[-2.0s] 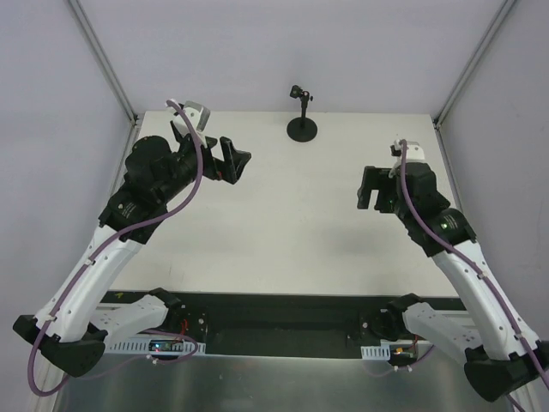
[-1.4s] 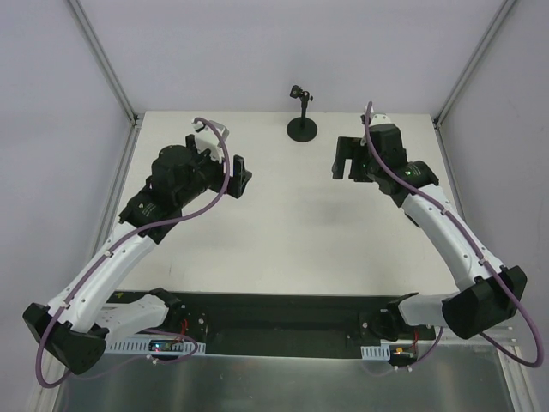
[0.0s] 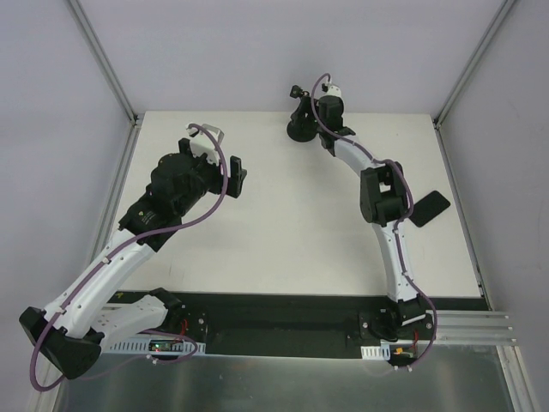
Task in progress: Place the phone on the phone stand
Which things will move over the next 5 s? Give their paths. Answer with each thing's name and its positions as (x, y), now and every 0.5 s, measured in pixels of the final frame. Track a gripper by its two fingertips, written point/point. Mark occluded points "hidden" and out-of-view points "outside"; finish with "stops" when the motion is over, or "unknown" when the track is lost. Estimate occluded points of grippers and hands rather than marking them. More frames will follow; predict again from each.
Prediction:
black phone stand: (302, 118) (301, 122) (300, 127) (295, 169) (286, 203) (284, 210) stops
robot's left gripper: (214, 157)/(247, 170) (216, 158)/(248, 171) (216, 159)/(248, 171) (219, 159)/(250, 171) (225, 162)/(254, 174) stops
robot's right gripper: (294, 115)/(312, 120) (300, 111)/(312, 113) (302, 115)/(303, 115) (292, 171)/(294, 170) (284, 214)/(300, 198) (285, 227)/(309, 223) (282, 193)/(291, 217) (276, 187)/(278, 205) (276, 188)/(276, 198) (273, 187)/(273, 196) (271, 191)/(273, 198)

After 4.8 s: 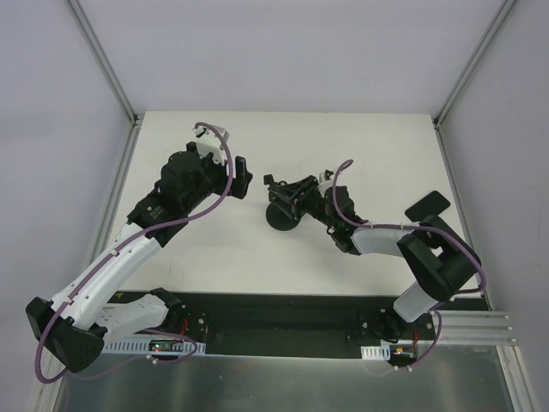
robot's left gripper: (222, 163)/(252, 174) (223, 164)/(254, 175) (235, 168)/(263, 181) (256, 178)/(279, 194) (254, 176)/(277, 190) (263, 188)/(280, 190) (272, 192)/(280, 191) (275, 191)/(278, 191) (270, 195)/(282, 193) (257, 186)/(272, 185) (253, 191)/(268, 191)
robot's right gripper: (270, 189)/(271, 196) (273, 193)/(274, 198) (280, 195)/(281, 199) (282, 211)/(295, 216) (281, 217)/(298, 219) (284, 211)/(299, 216) (285, 208)/(299, 214) (284, 204)/(294, 210) (283, 201)/(291, 207) (281, 201)/(290, 205) (285, 199)/(291, 202)

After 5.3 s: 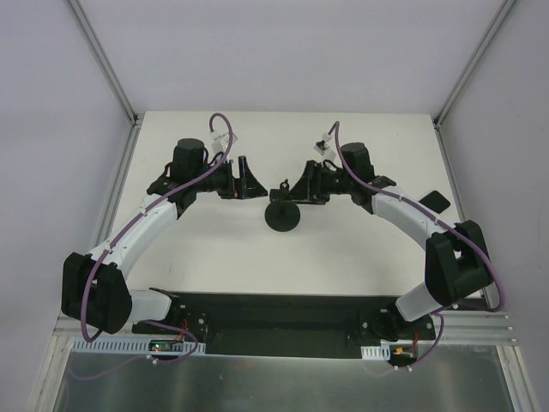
black smartphone: (427, 209) (427, 209) (427, 209) (427, 209) (427, 209) (425, 211) (406, 217) (372, 226) (352, 230) stops
robot's left gripper: (253, 191)/(268, 191) (252, 190)/(268, 191) (252, 190)/(267, 191) (252, 190)/(267, 191) (251, 189)/(266, 190) (250, 189)/(265, 190) (250, 190)/(264, 190) (249, 190)/(264, 190) (254, 169)/(269, 171) (247, 174)/(263, 179) (245, 172)/(261, 179)
robot's right gripper: (285, 198)/(293, 200) (332, 178)/(352, 183) (414, 192)/(436, 213) (416, 206)/(436, 226) (411, 206)/(431, 226) (414, 210)/(426, 223) (393, 220)/(407, 233) (353, 231)/(370, 241) (334, 233)/(360, 242) (334, 228)/(359, 235) (338, 229)/(361, 234)

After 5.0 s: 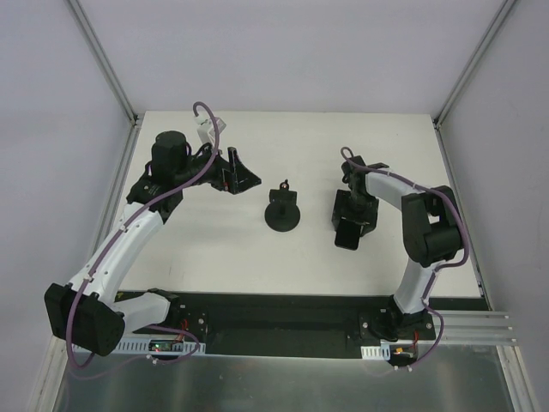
black smartphone: (349, 228) (349, 220) (348, 211) (347, 202) (338, 195) (329, 197) (294, 199) (253, 204) (228, 208) (226, 207) (248, 214)
robot's left gripper: (244, 171)/(261, 178) (244, 172)/(262, 181) (248, 178)/(267, 187) (262, 173)/(277, 177) (314, 179)/(332, 188) (343, 189)/(344, 189) (289, 185)/(290, 185) (247, 194)/(248, 195) (232, 197)/(233, 197) (228, 197)/(229, 197) (252, 202)/(253, 203)
robot's right gripper: (338, 229)/(361, 234) (340, 229)/(360, 233) (341, 227)/(361, 230) (337, 208)/(357, 206) (326, 204)/(345, 197) (326, 208)/(344, 200) (316, 230)/(337, 217) (295, 214)/(304, 210) (290, 199)/(299, 197) (295, 196)/(299, 195) (298, 196)/(299, 196)

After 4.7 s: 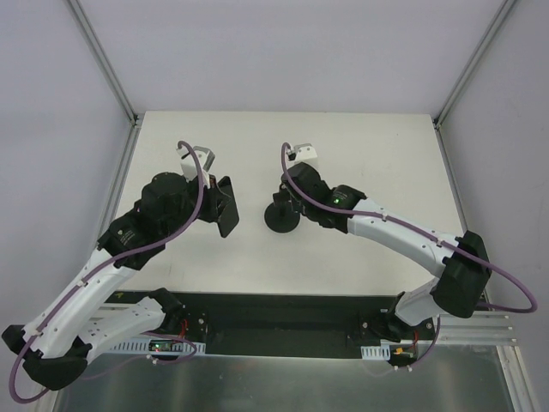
black phone stand: (282, 210) (280, 214) (280, 219) (280, 220) (280, 220) (280, 220) (282, 214) (276, 207) (263, 206) (227, 200) (175, 185)
black smartphone: (226, 207) (261, 218) (296, 215) (303, 207) (298, 203) (297, 207) (288, 201) (281, 191) (270, 185) (232, 176) (174, 160)
robot's left gripper: (229, 196)/(231, 197) (266, 209)/(267, 210) (301, 210)/(301, 211) (311, 203)/(311, 205) (307, 198)/(307, 199) (306, 202)/(305, 203) (296, 200)/(297, 201) (293, 189)/(293, 190) (274, 177)/(275, 177) (222, 170)/(223, 170) (153, 154)/(154, 154)
robot's right gripper: (299, 195)/(299, 195) (302, 198)/(302, 198) (300, 198)/(300, 198) (300, 199)/(300, 199) (299, 199)/(299, 199) (298, 198)/(298, 198) (296, 198)/(296, 197) (304, 197)/(304, 197) (296, 214)/(321, 209) (313, 234)/(336, 225) (312, 240)/(333, 229)

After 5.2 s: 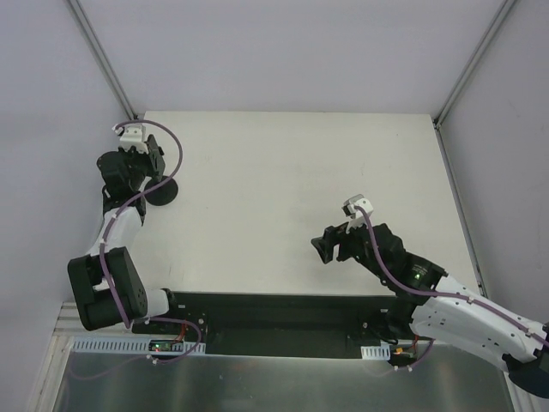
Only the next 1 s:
black phone stand: (159, 180) (149, 175) (148, 174)
black smartphone: (155, 155) (143, 150) (142, 149)
robot's left gripper: (153, 148)/(154, 148) (142, 143)/(143, 143) (125, 139)/(154, 142)

